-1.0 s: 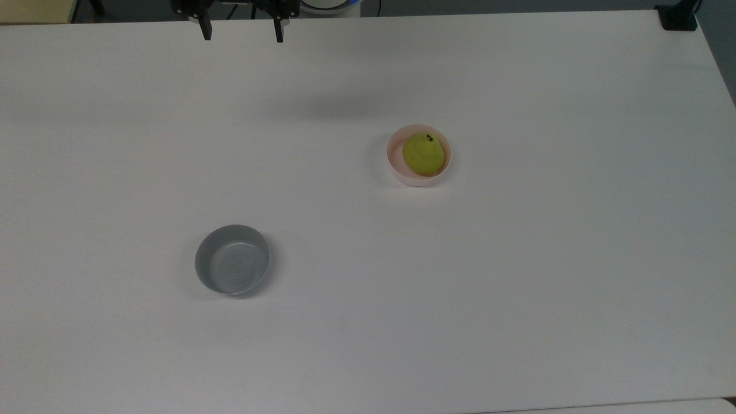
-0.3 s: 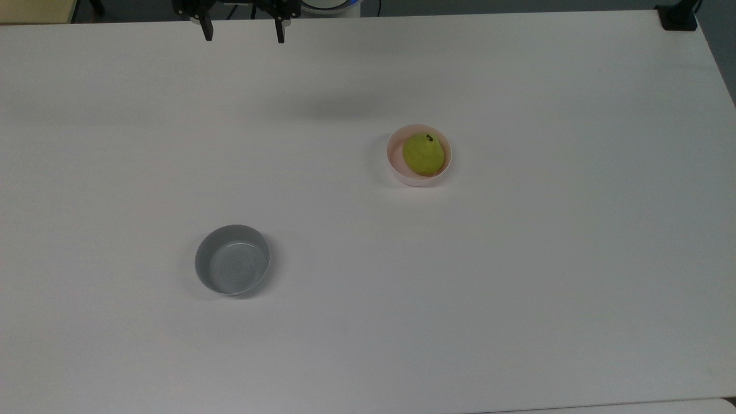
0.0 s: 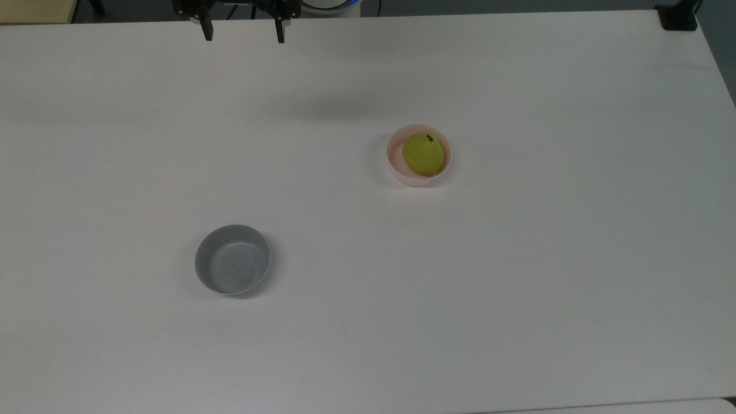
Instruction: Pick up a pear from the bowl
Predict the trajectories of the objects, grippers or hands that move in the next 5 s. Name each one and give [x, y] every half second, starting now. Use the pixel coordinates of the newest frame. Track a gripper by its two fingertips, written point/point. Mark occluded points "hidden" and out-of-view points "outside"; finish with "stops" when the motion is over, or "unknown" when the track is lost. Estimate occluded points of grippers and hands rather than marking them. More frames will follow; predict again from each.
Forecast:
green pear: [423, 154] [423, 154] [423, 154] [423, 154] [423, 154] [423, 154] [423, 154] [417, 144] [393, 112] [328, 86] [234, 87]
gripper: [213, 35]/[278, 38] [230, 44]/[295, 36] [311, 56]/[370, 37] [379, 94]/[433, 76] [406, 131]/[454, 115] [404, 152]/[449, 136] [414, 153]/[439, 144] [412, 149]/[437, 140] [381, 105]/[410, 98] [309, 76]/[343, 72] [213, 79]/[247, 74]

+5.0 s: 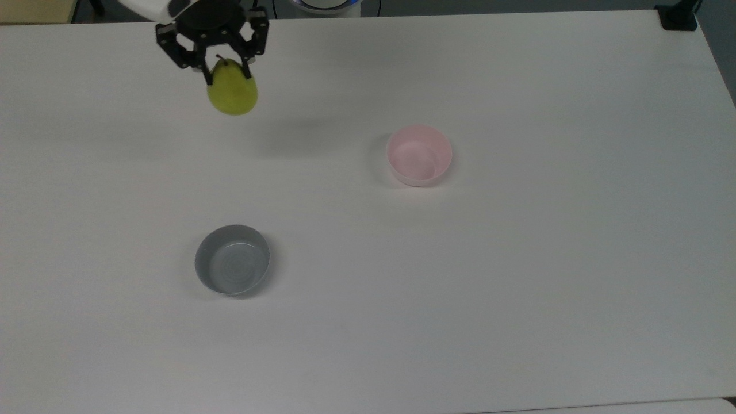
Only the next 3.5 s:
green pear: [232, 87] [217, 133] [219, 159] [225, 164] stops
gripper: [212, 79]/[246, 74] [184, 130]/[215, 125] [199, 154]/[227, 149] [197, 157]/[232, 151] [168, 138]/[222, 134] [168, 62]/[228, 67] [197, 14]/[260, 20] [198, 18]/[263, 19]

